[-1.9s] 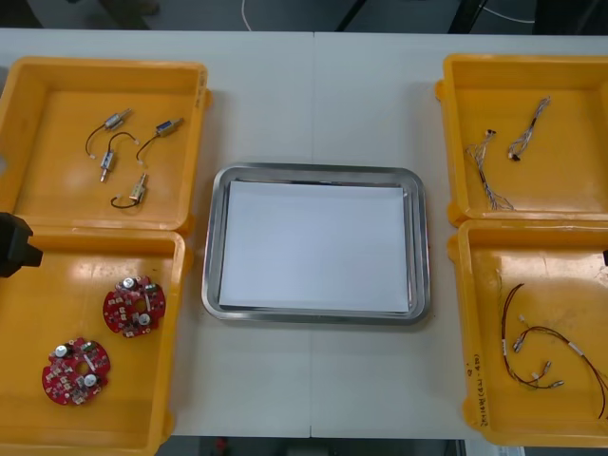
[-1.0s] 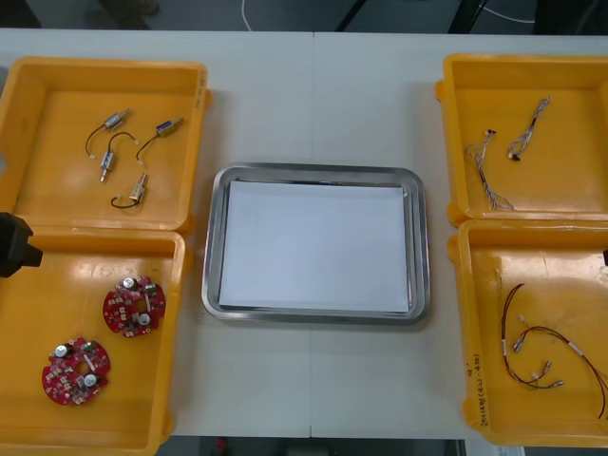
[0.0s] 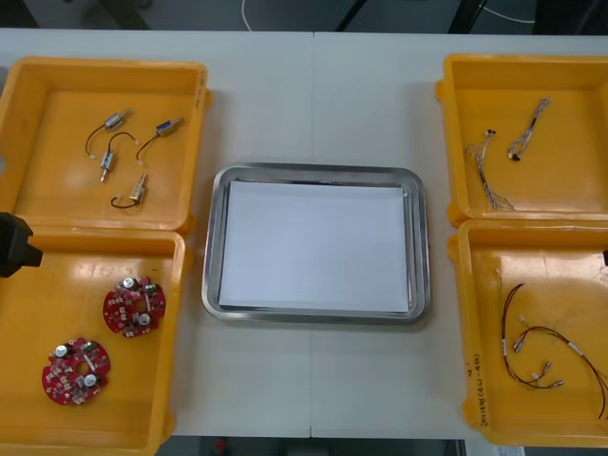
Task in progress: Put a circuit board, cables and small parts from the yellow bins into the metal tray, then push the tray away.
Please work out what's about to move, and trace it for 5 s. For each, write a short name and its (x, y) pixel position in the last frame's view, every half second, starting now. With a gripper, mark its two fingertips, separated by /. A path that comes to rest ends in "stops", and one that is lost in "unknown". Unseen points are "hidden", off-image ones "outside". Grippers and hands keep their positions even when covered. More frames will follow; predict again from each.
robot's left gripper: (36, 260)/outside (36, 260)/outside (36, 260)/outside (36, 260)/outside (36, 260)/outside (40, 286)/(2, 286) (27, 335)/outside (41, 329)/(12, 315) (49, 348)/(28, 325) (59, 356)/(41, 334) (74, 354)/(58, 330)
robot's right gripper: (606, 260)/outside (606, 260)/outside (606, 260)/outside (606, 260)/outside (606, 260)/outside (606, 257)/outside (606, 275)/outside outside outside (591, 346)/outside (592, 345)/outside

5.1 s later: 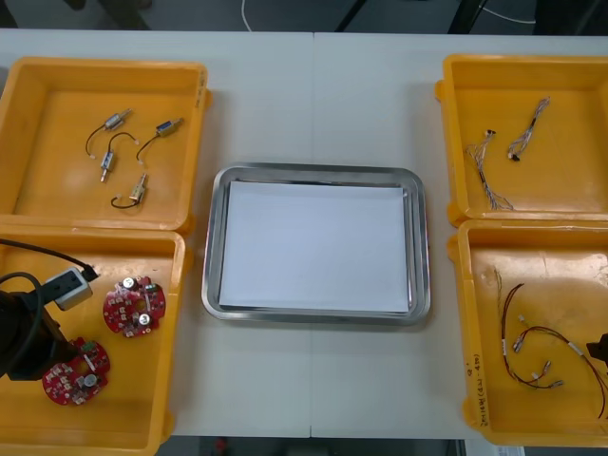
round red circuit board: (76, 371) (76, 371) (75, 371) (67, 372) (66, 359) (85, 324) (104, 289) (180, 274) (239, 272) (253, 272) (256, 274)
red, black and yellow cable: (566, 351) (566, 351) (566, 351) (566, 350) (572, 335) (588, 301) (603, 267) (605, 243) (592, 234) (580, 214) (581, 212)
robot's left gripper: (75, 353)/(59, 330) (73, 355)/(57, 332) (73, 354)/(59, 332) (73, 347)/(69, 341) (52, 337)/(48, 330) (53, 305)/(49, 298) (89, 266)/(85, 259) (177, 248)/(169, 245) (232, 249)/(225, 245) (245, 255)/(238, 252) (247, 255)/(240, 252)
robot's right gripper: (589, 347)/outside (567, 355)/(596, 346) (561, 359)/(589, 350) (568, 357)/(582, 352) (577, 350)/(578, 349) outside outside outside outside outside outside

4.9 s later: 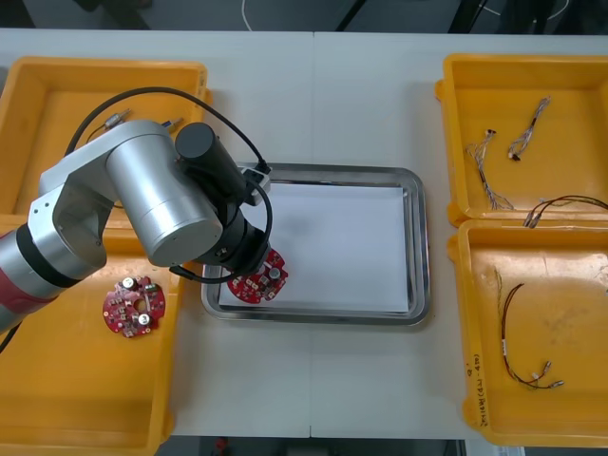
red, black and yellow cable: (581, 212) (580, 212) (578, 212) (525, 206) (467, 209) (406, 214) (378, 241) (362, 253) (358, 258) stops
robot's left gripper: (248, 256)/(241, 252) (257, 259)/(230, 247) (243, 243)/(214, 233) (197, 205)/(164, 200) (161, 165)/(127, 169) (121, 164)/(90, 162) (109, 147)/(79, 145) (95, 142)/(65, 138) (121, 157)/(94, 155) (125, 159)/(98, 155) (126, 166)/(99, 162)
robot's right gripper: outside outside outside (552, 208)/(552, 208) (481, 200)/(481, 200) (412, 205)/(412, 205) (387, 238)/(387, 238) (362, 244)/(362, 244) (361, 252)/(361, 251) (361, 259)/(364, 248) (367, 269)/(373, 240)

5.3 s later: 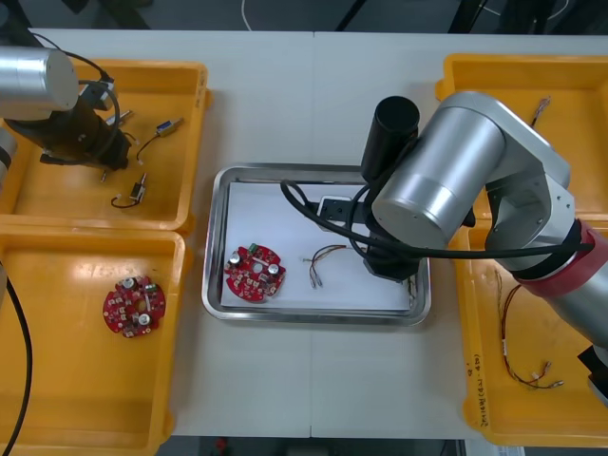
small silver solenoid with wire: (110, 157) (112, 154) (109, 141) (127, 133) (175, 149) (222, 177) (240, 195) (245, 201) stops
robot's left gripper: (126, 167)/(100, 162) (120, 165)/(112, 163) (116, 150)/(107, 148) (125, 138)/(116, 135) (181, 151)/(170, 149) (233, 187)/(223, 187) (245, 207)/(235, 207) (250, 209)/(240, 208) (264, 210)/(235, 208) (258, 198)/(227, 197) (199, 178)/(168, 175)
robot's right gripper: (381, 264)/(388, 233) (392, 204)/(405, 174) (471, 140)/(495, 115) (547, 93)/(581, 76) (583, 95)/outside (582, 75)/outside (575, 62)/outside (567, 71)/(597, 84) (540, 105)/(567, 120) (523, 109)/(549, 125) (508, 135)/(533, 150)

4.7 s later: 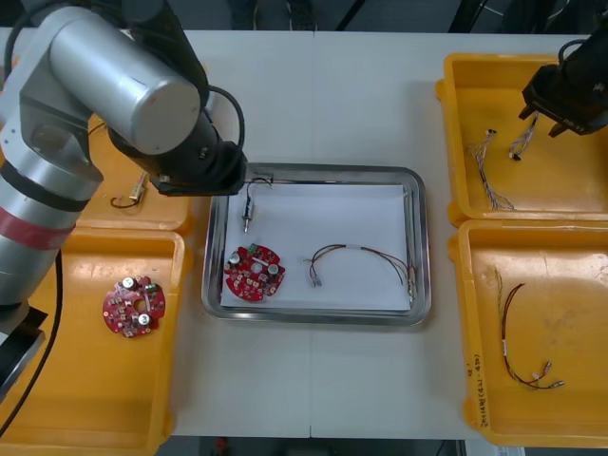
small silver solenoid with wire: (109, 125) hidden hidden (109, 125) (109, 125) (109, 125) (109, 125) (109, 125) (109, 126) (107, 119) (111, 113)
grey wire bundle: (528, 130) (528, 130) hidden hidden hidden hidden hidden (550, 154) (542, 160) stops
robot's left gripper: (234, 191)/(202, 192) (177, 172)/(147, 166) (149, 154)/(123, 143) (133, 138)/(109, 129) (124, 134)/(105, 117) (124, 132)/(103, 118) (122, 127)/(100, 114) (119, 127)/(108, 121) (120, 132)/(114, 129) (115, 119)/(109, 115) (114, 105)/(107, 102)
robot's right gripper: (521, 121)/(546, 136) (502, 144)/(526, 159) (500, 158)/(520, 170) (509, 163)/(510, 164) (519, 154)/(520, 155) (541, 160)/(542, 161) (546, 166)/(548, 167) (530, 160)/(560, 173) (534, 151)/(562, 165) (559, 123)/(590, 137) (552, 126)/(579, 141)

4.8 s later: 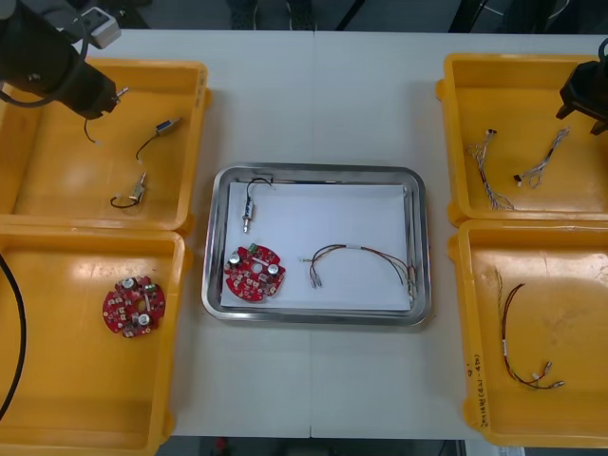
small silver solenoid with wire: (105, 107) (118, 120) (131, 133) (144, 137) (154, 139) stops
grey wire bundle: (542, 160) (542, 160) (542, 160) (542, 160) (545, 158) (557, 149) (569, 141) (571, 130) (536, 112) (473, 128) (409, 158)
robot's left gripper: (112, 110)/(107, 106) (123, 115)/(116, 111) (135, 135)/(127, 132) (151, 143)/(142, 141) stops
robot's right gripper: (559, 120)/(588, 134) (546, 140)/(573, 155) (537, 152)/(561, 168) (536, 153)/(559, 168) (531, 158)/(554, 174) (540, 166)/(541, 166) (550, 152)/(550, 152) (579, 130)/(580, 130) (550, 103)/(551, 104) (468, 126)/(469, 126) (412, 162)/(412, 162)

